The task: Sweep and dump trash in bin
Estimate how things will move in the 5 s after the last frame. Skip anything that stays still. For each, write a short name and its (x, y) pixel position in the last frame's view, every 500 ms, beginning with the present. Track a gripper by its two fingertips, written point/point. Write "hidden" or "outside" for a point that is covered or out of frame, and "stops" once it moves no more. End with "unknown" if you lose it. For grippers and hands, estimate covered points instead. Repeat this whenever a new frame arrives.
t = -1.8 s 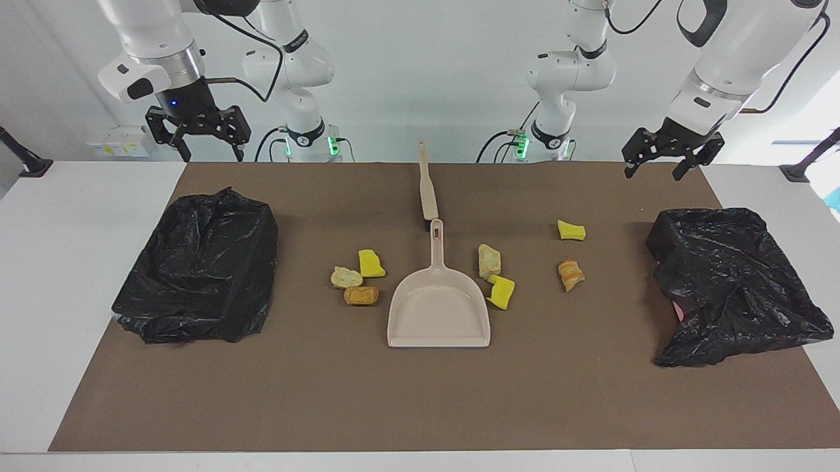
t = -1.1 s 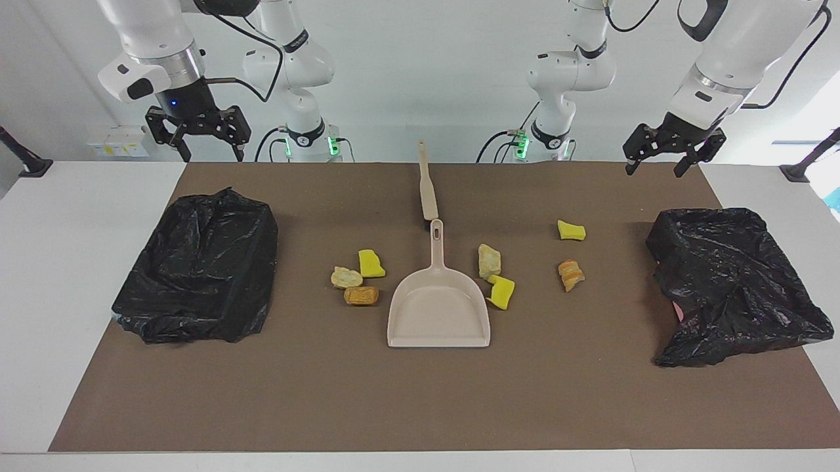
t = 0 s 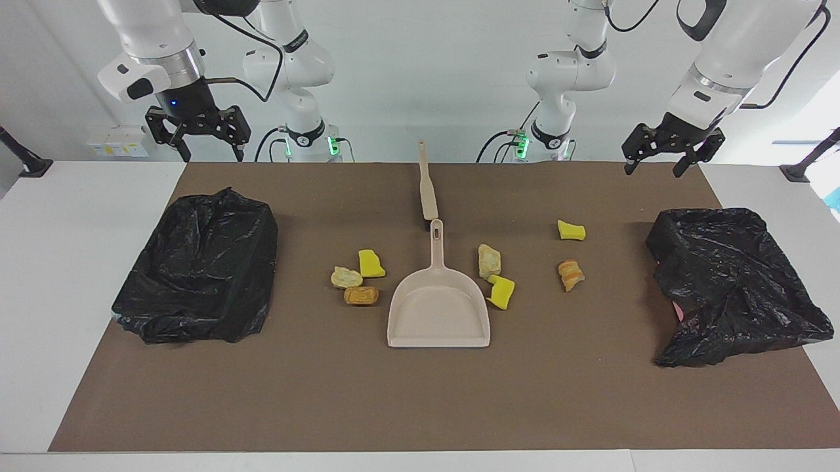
beige hand brush: (428, 189) (428, 189) (428, 189) (428, 189) (428, 189) (428, 189) (428, 189) (428, 189) (427, 191) (442, 196) (470, 201)
robot's left gripper: (630, 171)/(676, 173) (628, 171)/(673, 173) (625, 171)/(671, 173) (609, 171)/(654, 175) (562, 173)/(604, 181) (492, 173)/(531, 180) (440, 173)/(473, 178) (411, 165)/(441, 169) (411, 168)/(433, 170) (424, 174)/(433, 174) (451, 169)/(459, 167)

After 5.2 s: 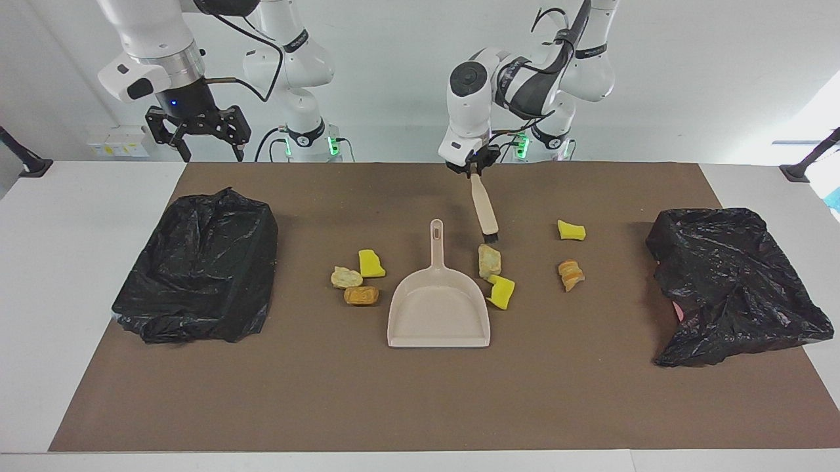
beige hand brush: (482, 203) (538, 211) (561, 208) (561, 215) (554, 231) (568, 236) (594, 249) (591, 262) (587, 265) stops
small yellow sponge piece: (571, 231) (571, 231) (568, 234) (563, 241) (546, 262) stops
small croissant: (571, 274) (571, 274) (571, 274) (571, 274) (568, 289) stops
robot's left gripper: (468, 177)/(477, 175) (516, 194)/(522, 188) (540, 189)/(546, 182) (540, 198)/(547, 193) (537, 213)/(546, 211) (550, 212)/(559, 211) (588, 227)/(597, 226) (580, 240)/(589, 239) (574, 241)/(583, 241) stops
robot's right gripper: (190, 159)/(239, 158) (190, 159)/(239, 158) (190, 159)/(239, 158) (189, 159)/(238, 158) (181, 156)/(230, 157) (194, 151)/(242, 151) (308, 211)/(351, 208) (377, 240)/(416, 239) (418, 245)/(454, 246) (422, 253)/(455, 254) (432, 258)/(444, 257)

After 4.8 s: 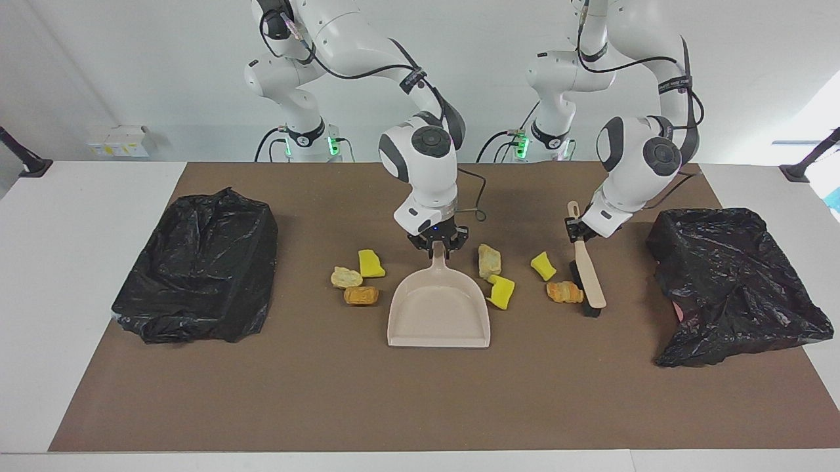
beige hand brush: (585, 265) (580, 264) (571, 262) (564, 260) (563, 257) (549, 256) (517, 248) (483, 238) (469, 229) (487, 231) (512, 235)
beige dustpan: (438, 300) (433, 284) (427, 266) (412, 265) (419, 262) (427, 260) (437, 260) stops
small yellow sponge piece: (543, 265) (542, 264) (539, 262) (539, 261) (539, 261) (530, 258) (498, 249) (466, 240) (451, 235) stops
small croissant: (564, 292) (559, 291) (551, 287) (545, 285) (543, 285) (530, 281) (498, 271) (464, 262) (447, 258) stops
pale tan pastry: (490, 261) (490, 261) (490, 261) (490, 261) (490, 261) (490, 261) (468, 256) (445, 250) (432, 245) stops
notched yellow sponge piece: (500, 291) (500, 291) (500, 291) (500, 291) (500, 291) (500, 291) (493, 293) (482, 289) (472, 283) stops
robot's left gripper: (573, 241)/(582, 241) (570, 241)/(580, 241) (559, 238)/(568, 238) (552, 236)/(561, 236) (550, 234)/(559, 234) (534, 234)/(543, 233) (509, 229)/(518, 229) (466, 214)/(475, 214) (455, 206)/(463, 207) (475, 202)/(484, 202) (500, 214)/(509, 213)
robot's right gripper: (431, 256)/(448, 257) (420, 253)/(432, 251) (384, 229)/(393, 221) (366, 248)/(371, 238) (377, 249)/(380, 239) (387, 248)/(389, 238) (400, 245)/(403, 236) stops

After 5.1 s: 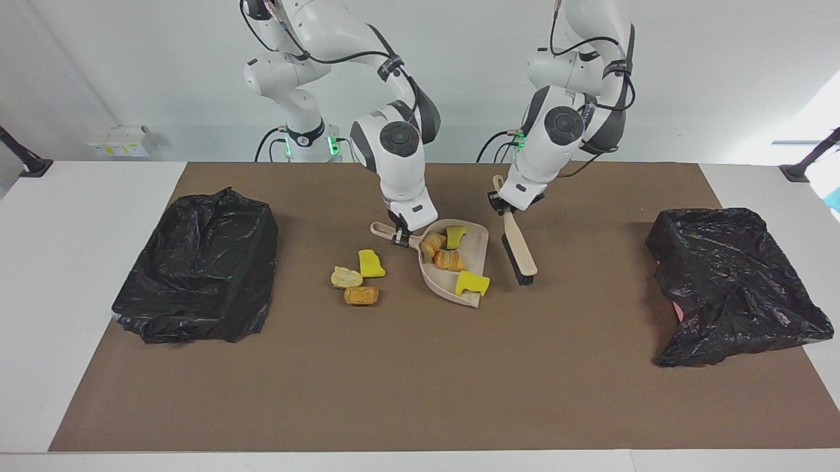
beige hand brush: (516, 236) (519, 236) (520, 236) (519, 236) (509, 232) (476, 216) (460, 203) stops
beige dustpan: (444, 260) (444, 260) (441, 259) (427, 258) (402, 253) (345, 239) (250, 232) (179, 231) (154, 226) (152, 221) (176, 222)
small yellow sponge piece: (455, 236) (455, 236) (454, 236) (440, 233) (417, 226) (365, 211) (278, 205) (209, 209) (197, 208) hidden hidden
small croissant: (449, 260) (449, 260) (447, 260) (431, 259) (405, 254) (347, 241) (254, 233) (181, 233) (173, 232) (223, 237) hidden
pale tan pastry: (433, 245) (433, 245) (431, 245) (414, 243) (387, 237) (329, 221) (239, 212) (169, 211) (160, 211) (210, 219) hidden
notched yellow sponge piece: (472, 283) (472, 283) (470, 283) (452, 284) (420, 280) (351, 267) (250, 259) (177, 256) (170, 254) (192, 269) (193, 279)
robot's left gripper: (500, 214)/(509, 213) (503, 215)/(512, 213) (504, 216)/(512, 214) (504, 216)/(512, 214) (497, 214)/(505, 212) (457, 192)/(466, 191) (445, 182)/(454, 181) (445, 189)/(472, 186) (473, 207)/(504, 201) (534, 233)/(568, 228) (585, 222)/(624, 221)
robot's right gripper: (405, 246)/(408, 236) (405, 246)/(408, 236) (404, 246)/(408, 236) (399, 250)/(403, 240) (350, 236)/(355, 225) (294, 217)/(301, 205) (196, 206)/(205, 195) (106, 199)/(118, 189) (93, 195)/(104, 185) (96, 187)/(106, 177) (86, 180)/(96, 171)

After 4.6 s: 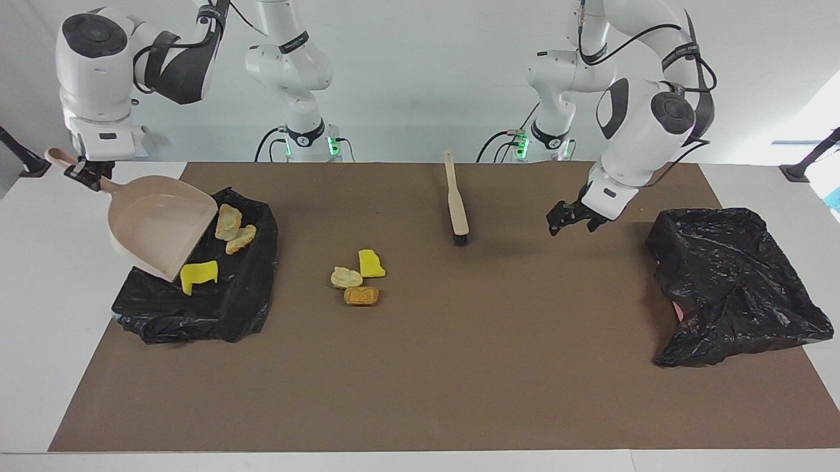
beige dustpan: (152, 220) (185, 222) (218, 224) (324, 256) (408, 286) (451, 306) (461, 315) stops
notched yellow sponge piece: (198, 275) (191, 280) (184, 285) stops
robot's left gripper: (554, 233)/(589, 229) (591, 217)/(630, 217) (620, 205)/(662, 205) (623, 198)/(666, 198) (624, 189)/(667, 189) (624, 188)/(667, 188) (623, 187)/(666, 187) (618, 189)/(661, 190) (573, 208)/(616, 213) (515, 239)/(555, 245) (463, 248)/(501, 253)
robot's right gripper: (93, 188)/(103, 178) (80, 170)/(92, 161) (172, 175)/(186, 169) (304, 199)/(318, 195) (398, 242)/(411, 240) (441, 261)/(453, 260) (438, 269)/(467, 266) (435, 227)/(472, 222) (440, 183)/(472, 176) (438, 183)/(466, 175) (447, 183)/(456, 181)

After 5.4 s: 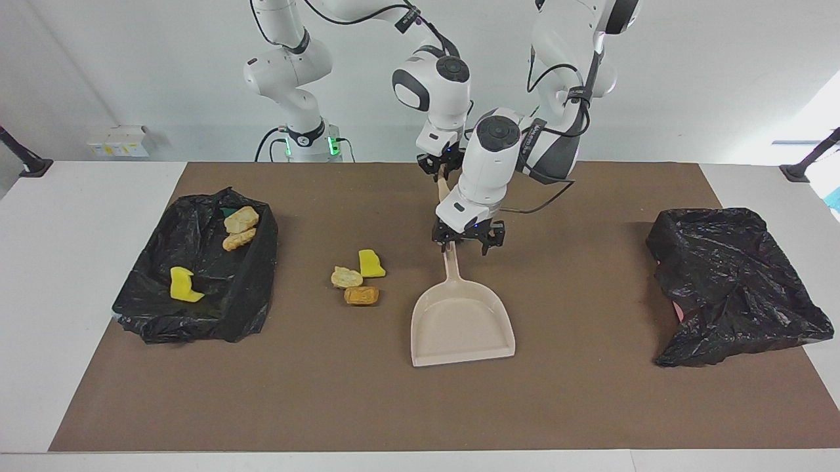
beige hand brush: (445, 201) (392, 187) (327, 219) (314, 257) (327, 266) (346, 266) (366, 259) (391, 252) (421, 238) (387, 223) (381, 208)
beige dustpan: (461, 315) (461, 315) (461, 315) (470, 325) (473, 321) (468, 306) (459, 284) (454, 270) (449, 265) (450, 256) (449, 246)
yellow sponge wedge: (371, 264) (371, 264) (371, 264) (371, 264) (371, 264) (377, 261) (392, 255) (403, 242) (395, 239) stops
pale cream food piece: (345, 277) (345, 277) (345, 277) (345, 277) (346, 277) (366, 276) (386, 272) (414, 267) (440, 262) (446, 254) (444, 245)
golden brown bread roll: (361, 295) (361, 295) (361, 295) (361, 295) (361, 295) (371, 296) (387, 294) (418, 293) (436, 284) (436, 274) (435, 265)
robot's left gripper: (444, 250)/(482, 253) (438, 255)/(475, 255) (431, 258)/(461, 257) (452, 267)/(464, 267) (490, 262)/(503, 266) (506, 257)/(515, 266) (510, 252)/(515, 263) (506, 255)/(508, 266) (499, 253)/(500, 263) (503, 252)/(503, 262) (502, 241)/(501, 251)
robot's right gripper: (436, 181)/(445, 179) (382, 159)/(391, 159) (318, 187)/(328, 186) (299, 227)/(309, 226) (314, 236)/(325, 235) (343, 236)/(353, 236) (367, 229)/(376, 229) (388, 228)/(398, 228) (420, 214)/(430, 213) (386, 193)/(396, 194) (376, 177)/(385, 178)

